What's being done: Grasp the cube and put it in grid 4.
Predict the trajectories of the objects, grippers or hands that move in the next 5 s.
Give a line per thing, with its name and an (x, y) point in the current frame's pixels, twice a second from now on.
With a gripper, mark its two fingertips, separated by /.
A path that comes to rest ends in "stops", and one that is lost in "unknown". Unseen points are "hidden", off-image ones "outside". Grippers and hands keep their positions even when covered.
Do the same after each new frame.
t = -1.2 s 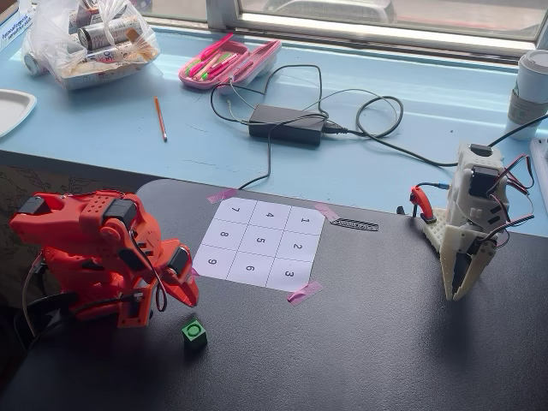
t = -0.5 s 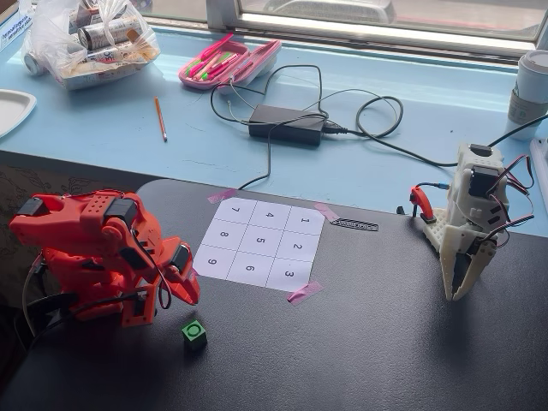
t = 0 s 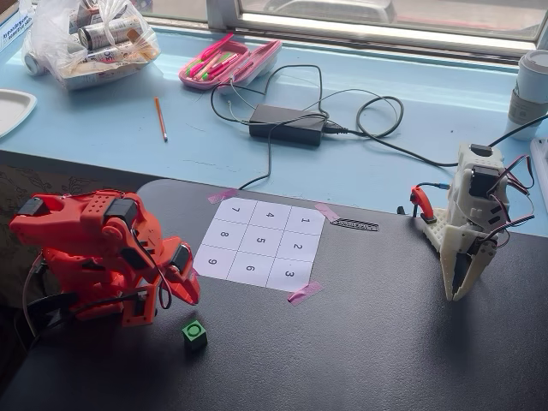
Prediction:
green cube: (194, 335) (194, 335) (194, 335) (194, 335) (194, 335) (194, 335) (201, 323) (207, 312) hidden hidden (273, 187)
left gripper: (195, 305)/(198, 301) (193, 306)/(203, 307) (190, 307)/(208, 313) (188, 308)/(213, 319) (181, 325)/(196, 344) (185, 331)/(196, 349) (192, 321)/(204, 335) (200, 311)/(212, 320) (224, 264)/(237, 268) (259, 192)/(272, 190) (266, 193)/(282, 192)

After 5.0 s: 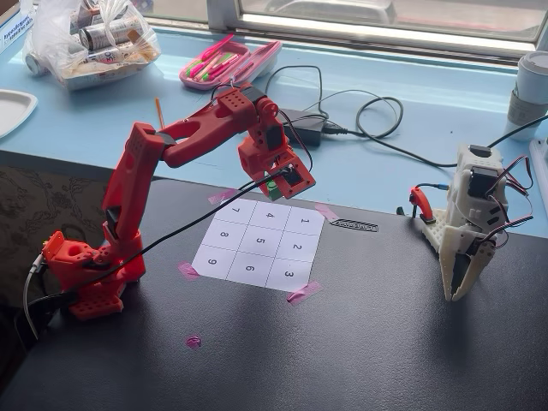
green cube: (273, 187) (271, 197) (269, 206) (268, 214) stops
left gripper: (266, 193)/(282, 192) (264, 201)/(282, 200) (261, 209)/(282, 208) (258, 210)/(280, 208) (257, 184)/(267, 180) (250, 189)/(252, 184) (234, 241)/(236, 236) (218, 293)/(221, 288) (214, 304)/(217, 299) stops

